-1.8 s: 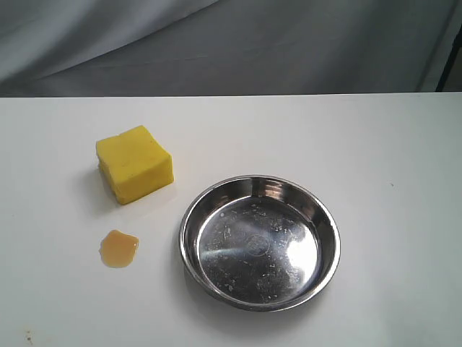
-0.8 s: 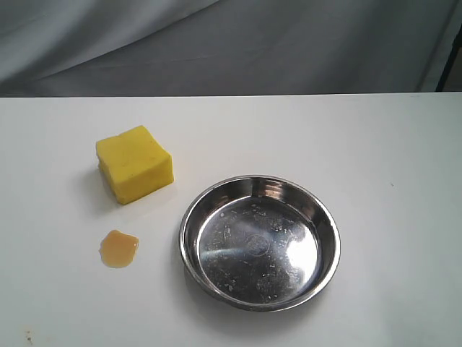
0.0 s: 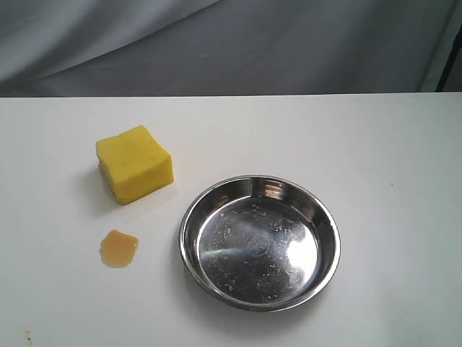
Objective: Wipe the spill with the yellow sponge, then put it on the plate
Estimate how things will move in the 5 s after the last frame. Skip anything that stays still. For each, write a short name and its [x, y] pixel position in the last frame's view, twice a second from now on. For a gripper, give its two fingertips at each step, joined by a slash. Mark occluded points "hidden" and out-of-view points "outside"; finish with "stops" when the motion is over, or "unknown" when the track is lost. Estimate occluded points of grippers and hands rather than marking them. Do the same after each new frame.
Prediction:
yellow sponge: [134, 165] [134, 165] [134, 165] [134, 165] [134, 165] [133, 165] [132, 165] [127, 168] [122, 171] [121, 162] [127, 135]
robot's left gripper: outside outside [26, 215]/[26, 215] [83, 165]/[93, 167] [92, 184]/[131, 183] [98, 171]/[137, 171] [107, 185]/[133, 184] [119, 187]/[121, 187] [118, 185]/[120, 185] [101, 166]/[103, 166] [113, 142]/[115, 142]

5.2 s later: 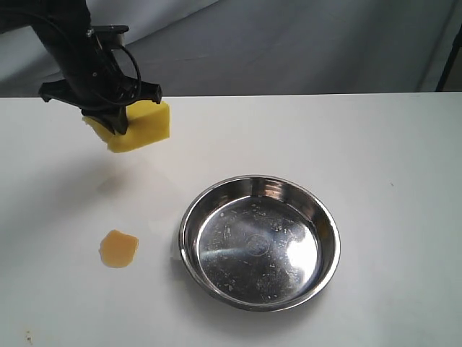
yellow sponge: [129, 123] [130, 129] [120, 174] [108, 228] [103, 242] [97, 256] [96, 261] [96, 261] [94, 263] [102, 240] [116, 199]
robot's left gripper: [120, 129]/[122, 129] [123, 143]/[125, 144] [100, 180]/[101, 180] [86, 279]/[88, 279] [72, 296]/[74, 296] [53, 295]/[92, 299] [52, 277]/[96, 281] [64, 234]/[105, 240] [74, 258]/[97, 263] [105, 220]/[109, 220] [111, 195]/[114, 195]

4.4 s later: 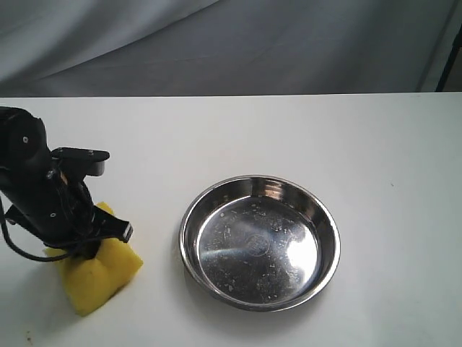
yellow sponge: [95, 260] [121, 184] [100, 240] [96, 260] [125, 216] [115, 230] [95, 269] [96, 283] [121, 274] [131, 282] [122, 280]
robot's left gripper: [90, 252]/[94, 252] [117, 183]/[121, 183] [96, 230]/[100, 230] [93, 258]/[96, 258] [126, 211]/[128, 211] [114, 238]/[117, 238] [80, 298]/[83, 299] [88, 293]/[90, 293] [126, 262]/[128, 262] [131, 297]/[133, 298] [123, 285]/[125, 285]

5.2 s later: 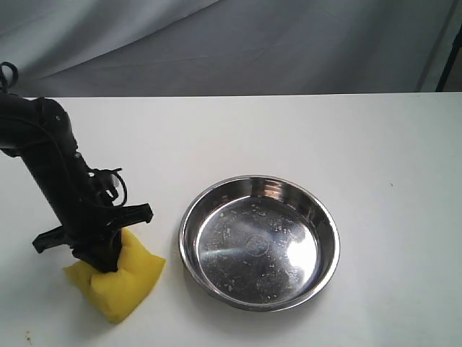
yellow sponge: [115, 275] [90, 241] [71, 166] [90, 197] [79, 230] [79, 230] [79, 230] [80, 229] [86, 227] [93, 218] [126, 168]
robot's left gripper: [112, 275]/[114, 275] [91, 238]/[93, 238] [70, 161]/[72, 161] [87, 188]/[89, 188] [63, 205]/[110, 199] [99, 200]/[139, 220] [92, 205]/[125, 236] [99, 207]/[127, 233] [113, 223]/[115, 224] [117, 198]/[118, 199] [145, 121]/[146, 122]

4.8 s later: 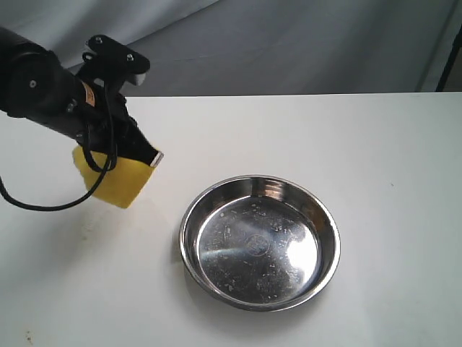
yellow sponge: [115, 167] [143, 171] [97, 210] [122, 209] [137, 208] [137, 208] [138, 208] [126, 221] [87, 249] [36, 285] [42, 288]
robot's left gripper: [133, 142]/[134, 143] [152, 156]/[153, 157] [99, 192]/[101, 193] [65, 210]/[115, 217] [98, 213]/[107, 212] [109, 178]/[110, 178] [106, 208]/[137, 214] [116, 222]/[119, 223] [67, 254]/[69, 255] [8, 304]/[10, 304] [16, 309]/[18, 309]

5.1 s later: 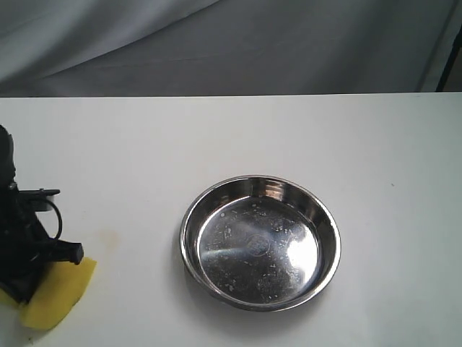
yellow sponge: [45, 287] [101, 239] [71, 186] [63, 209] [40, 119] [42, 230] [47, 281] [63, 269] [76, 262] [84, 254] [82, 244]
robot's left gripper: [32, 302]/[34, 302] [94, 255]/[96, 254] [60, 210]/[62, 209] [50, 232]/[52, 233] [10, 135]/[12, 135] [8, 249]/[10, 249] [24, 294]/[26, 294] [71, 269]/[73, 269] [75, 270]/[77, 270] [49, 294]/[51, 294] [11, 306]/[13, 306]

